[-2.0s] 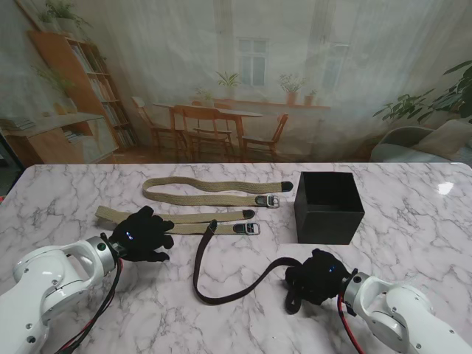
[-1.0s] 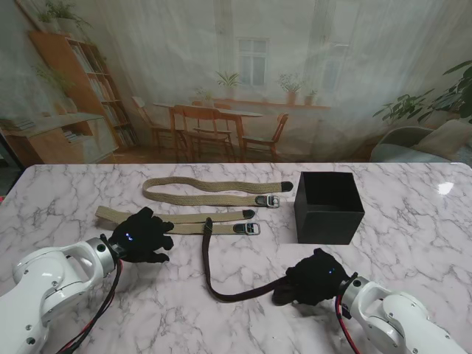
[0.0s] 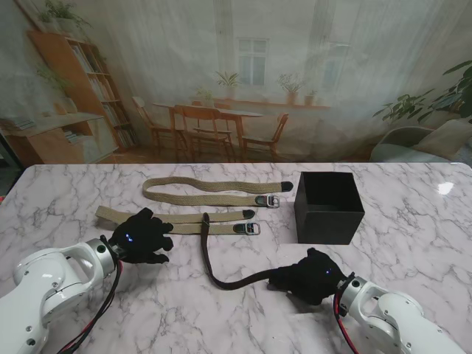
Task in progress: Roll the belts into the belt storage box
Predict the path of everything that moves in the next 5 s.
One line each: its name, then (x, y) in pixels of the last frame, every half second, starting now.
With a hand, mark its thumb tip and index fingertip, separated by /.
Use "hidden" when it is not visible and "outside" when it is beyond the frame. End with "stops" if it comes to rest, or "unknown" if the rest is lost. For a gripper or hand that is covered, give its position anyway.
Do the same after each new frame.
dark brown belt: (252, 271) (251, 270) (251, 268) (255, 269) (259, 270) (263, 271) (261, 273) (262, 272) (262, 270) stops
right robot hand: (277, 285)/(271, 275) (275, 284)/(268, 274) (274, 282)/(267, 273) (278, 285)/(270, 277) (283, 289)/(273, 281) (288, 292)/(276, 285) (293, 297)/(278, 287) (289, 294)/(274, 283) (282, 290)/(268, 276) (278, 286)/(264, 271) (277, 284)/(265, 273)

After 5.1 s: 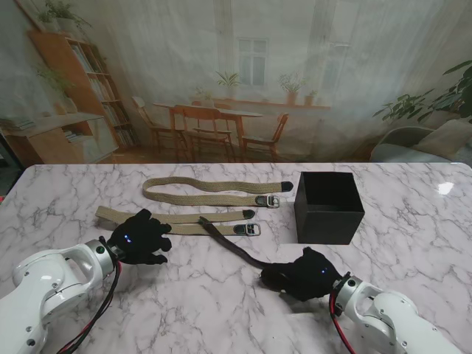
dark brown belt: (263, 268) (264, 268) (272, 269) (280, 269) (282, 271) (283, 272) (284, 272) (282, 274) (278, 277) (281, 277) (283, 277)
right robot hand: (277, 284)/(265, 273) (277, 284)/(265, 276) (284, 288)/(272, 278) (290, 291)/(280, 281) (292, 294)/(282, 283) (292, 293)/(281, 284) (293, 293)/(282, 285) (292, 295)/(280, 291) (295, 298)/(278, 294) (297, 298)/(281, 293) (298, 298)/(284, 291)

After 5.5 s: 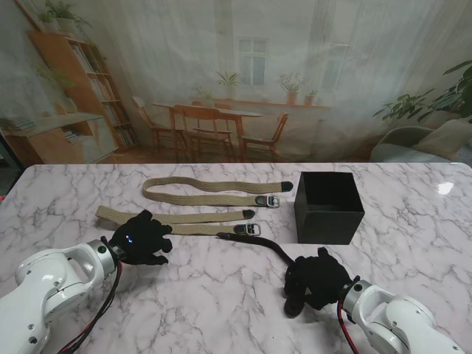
dark brown belt: (286, 277) (288, 277) (290, 279) (290, 279) (288, 279) (288, 280) (282, 283) (278, 288) stops
left robot hand: (167, 261)/(171, 247) (168, 262)/(172, 248) (168, 262)/(172, 248) (171, 263)/(177, 246) (181, 263)/(191, 242) (207, 264)/(225, 238) (222, 263)/(242, 235) (232, 264)/(251, 240) (235, 260)/(245, 251) (231, 256)/(236, 249) (232, 262)/(244, 245)
right robot hand: (300, 299)/(287, 289) (300, 298)/(289, 285) (298, 297)/(291, 278) (296, 295)/(291, 274) (293, 295)/(288, 273) (292, 295)/(286, 274) (286, 300)/(280, 278) (281, 306)/(274, 284) stops

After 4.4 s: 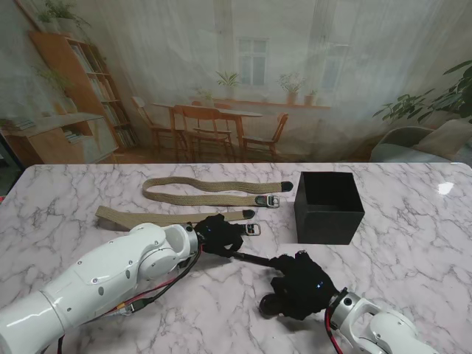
dark brown belt: (275, 288) (278, 288) (279, 288) (278, 289) (276, 294) (271, 301) (273, 295) (277, 287) (282, 281) (281, 279) (271, 286)
left robot hand: (231, 255)/(235, 249) (232, 263)/(243, 246) (237, 258)/(251, 234) (244, 255)/(262, 230) (250, 254)/(269, 232) (254, 254)/(274, 236) (251, 250)/(268, 235) (231, 252)/(248, 232) (220, 252)/(236, 233) (219, 252)/(235, 234) (224, 253)/(240, 235)
right robot hand: (279, 304)/(272, 282) (280, 305)/(272, 282) (278, 306)/(271, 284) (278, 308)/(270, 286) (273, 314)/(266, 291) (267, 324)/(259, 299) (269, 317)/(261, 294) (274, 306)/(267, 285) (280, 298)/(277, 276) (281, 294)/(278, 273) (271, 302)/(265, 280)

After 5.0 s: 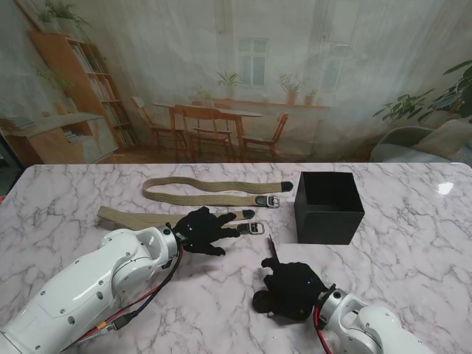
dark brown belt: (271, 286) (263, 295) (258, 297) (257, 298) (260, 294) (257, 294) (259, 291) (260, 289) (260, 289) (260, 285) (258, 281)
left robot hand: (224, 253)/(240, 235) (230, 254)/(246, 235) (238, 260)/(254, 248) (236, 263)/(241, 256) (224, 263)/(226, 257) (226, 264)/(227, 258) (224, 264)/(226, 258) (226, 263)/(228, 257) (229, 263)/(232, 257) (223, 268)/(226, 262) (221, 282)/(224, 274)
right robot hand: (271, 302)/(265, 280) (265, 310)/(257, 288) (260, 310)/(251, 289) (260, 310)/(251, 288) (263, 306)/(254, 285) (260, 305)/(253, 284) (262, 302)/(255, 281) (263, 301)/(256, 280) (263, 301)/(255, 280) (263, 296)/(257, 275) (262, 288)/(257, 272)

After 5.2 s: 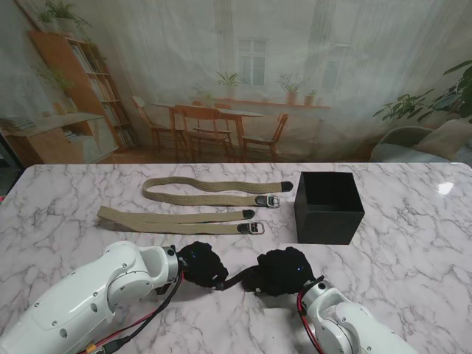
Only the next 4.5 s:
left robot hand: (220, 288)/(223, 280) (223, 297)/(226, 288) (226, 304)/(229, 294) stops

